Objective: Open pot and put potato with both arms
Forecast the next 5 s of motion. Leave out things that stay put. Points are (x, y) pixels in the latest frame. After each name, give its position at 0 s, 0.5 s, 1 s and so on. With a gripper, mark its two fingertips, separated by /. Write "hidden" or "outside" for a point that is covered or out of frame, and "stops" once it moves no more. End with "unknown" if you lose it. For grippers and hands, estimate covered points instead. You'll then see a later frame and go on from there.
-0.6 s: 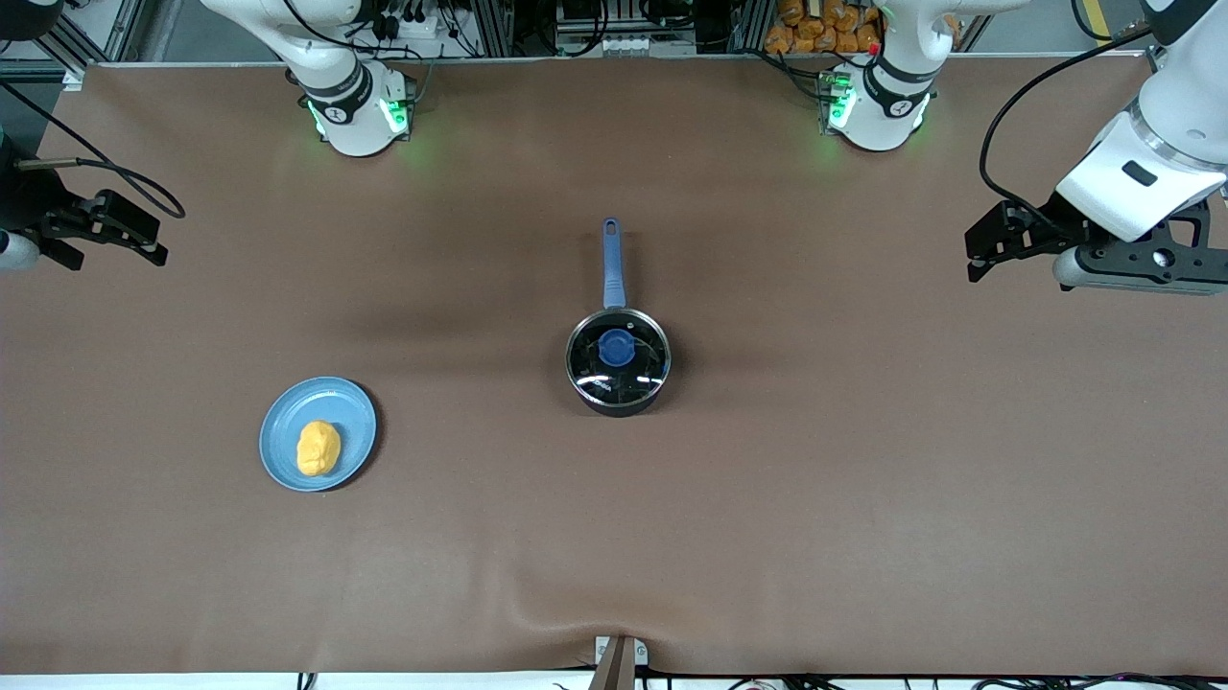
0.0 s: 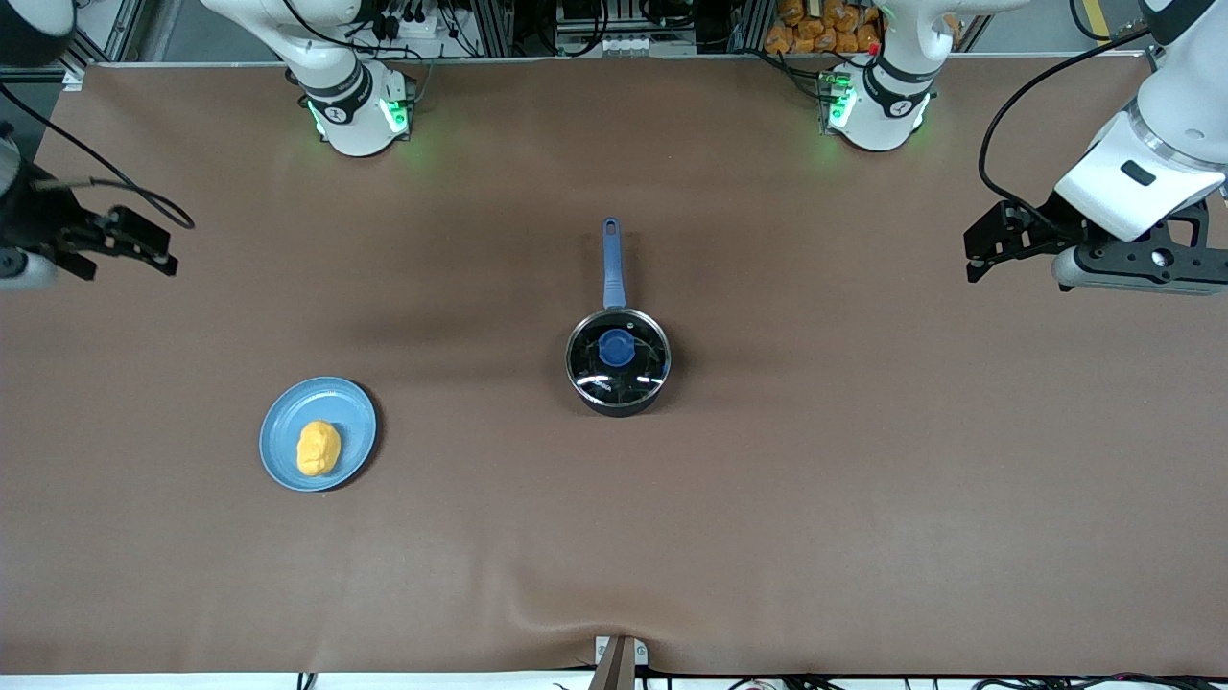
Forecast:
yellow potato: (319, 448) (319, 448) (319, 448) (319, 448) (319, 448) (319, 448) (319, 448) (319, 448) (320, 451) (326, 454) (372, 447)
robot's left gripper: (972, 277)/(1057, 284) (966, 277)/(1050, 284) (931, 270)/(1014, 281) (776, 273)/(850, 281) (637, 314)/(699, 313) (602, 343)/(657, 338) (597, 344)/(650, 339) (589, 344)/(641, 339) (594, 355)/(646, 349) (597, 354)/(631, 351) (606, 360)/(634, 356)
robot's right gripper: (98, 274)/(173, 269) (157, 356)/(222, 352) (224, 429)/(281, 425) (272, 460)/(324, 456) (292, 466)/(340, 464) (297, 458)/(345, 456) (302, 457)/(344, 455) (311, 458)/(337, 456) (308, 464)/(334, 462) (319, 464)/(347, 463) (365, 454)/(393, 456)

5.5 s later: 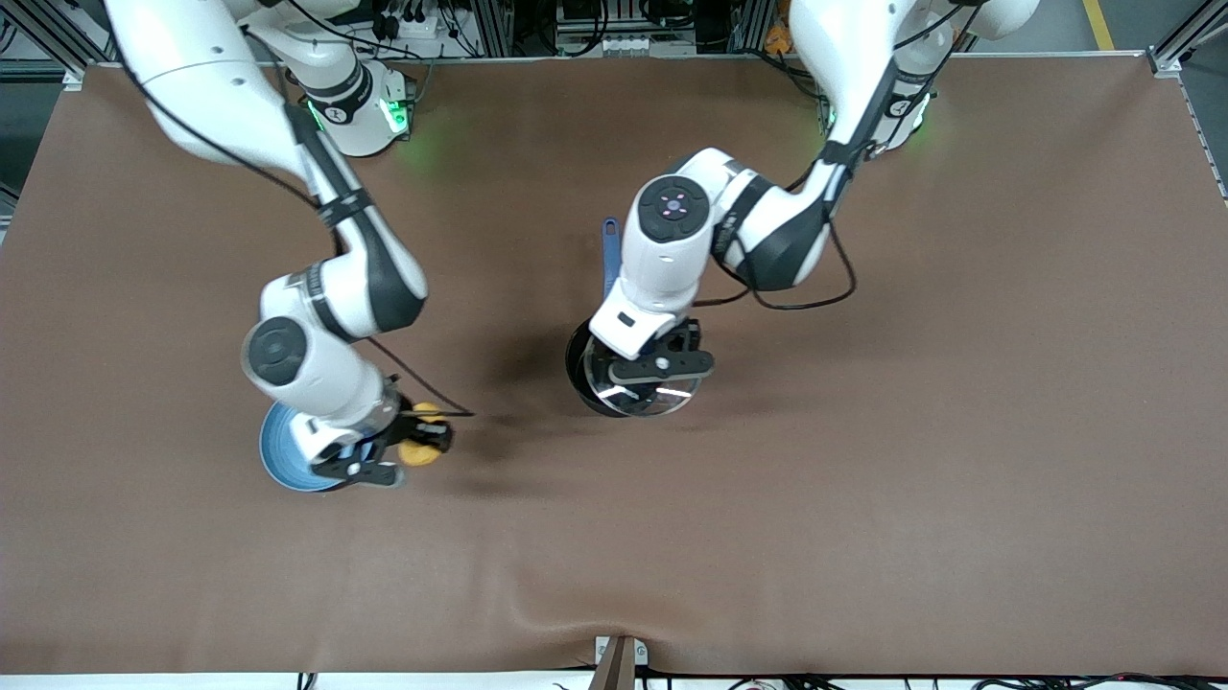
yellow potato: (420, 435) (533, 387) (593, 351) hidden hidden hidden (612, 372) stops
glass lid with blue knob: (645, 368) (743, 369) (822, 355) (836, 354) stops
robot's left gripper: (630, 361)/(659, 358) (736, 363)/(765, 364) (816, 346)/(842, 349) (828, 346)/(853, 349) (836, 350)/(861, 354) (828, 350)/(877, 358) (830, 362)/(886, 373) (843, 340)/(911, 354) (879, 316)/(958, 327) (966, 310)/(1052, 316) (969, 293)/(1056, 299)
robot's right gripper: (418, 442)/(446, 446) (528, 394)/(556, 397) (574, 367)/(603, 369) (602, 370)/(629, 370) (604, 374)/(631, 374) (599, 377)/(634, 378) (592, 378)/(642, 380) (568, 370)/(623, 377) (464, 381)/(527, 395) (317, 372)/(387, 384) (180, 339)/(256, 348)

